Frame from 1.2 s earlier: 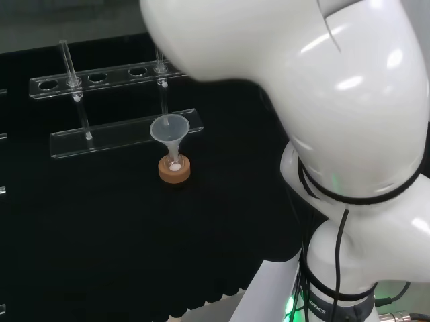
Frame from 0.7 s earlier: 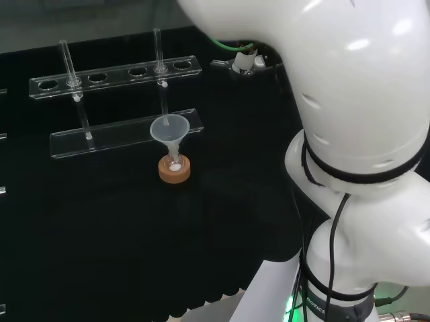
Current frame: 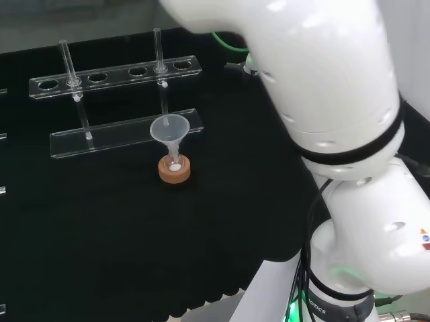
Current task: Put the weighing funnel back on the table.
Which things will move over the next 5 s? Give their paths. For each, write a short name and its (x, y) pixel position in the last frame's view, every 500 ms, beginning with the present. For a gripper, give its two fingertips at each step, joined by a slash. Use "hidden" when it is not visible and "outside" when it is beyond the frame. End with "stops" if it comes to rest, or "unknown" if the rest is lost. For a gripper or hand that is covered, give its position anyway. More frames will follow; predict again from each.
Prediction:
robot gripper: (251, 74)/(266, 66) (252, 71)/(266, 62) (245, 71)/(259, 62) (240, 72)/(254, 63) (236, 74)/(250, 65) (232, 77)/(247, 68) (230, 80)/(244, 71) (229, 82)/(243, 73) (228, 84)/(243, 75) (227, 86)/(241, 77) (225, 88)/(244, 76)

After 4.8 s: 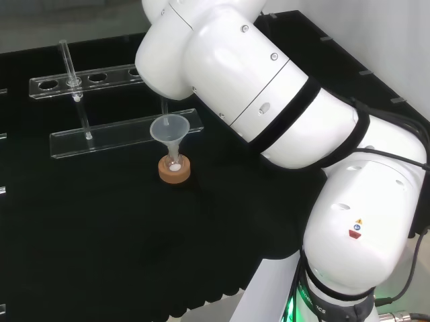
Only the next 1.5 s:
robot gripper: (226, 87)/(241, 78) (224, 90)/(249, 74) (224, 89)/(254, 70) (219, 75)/(249, 56)

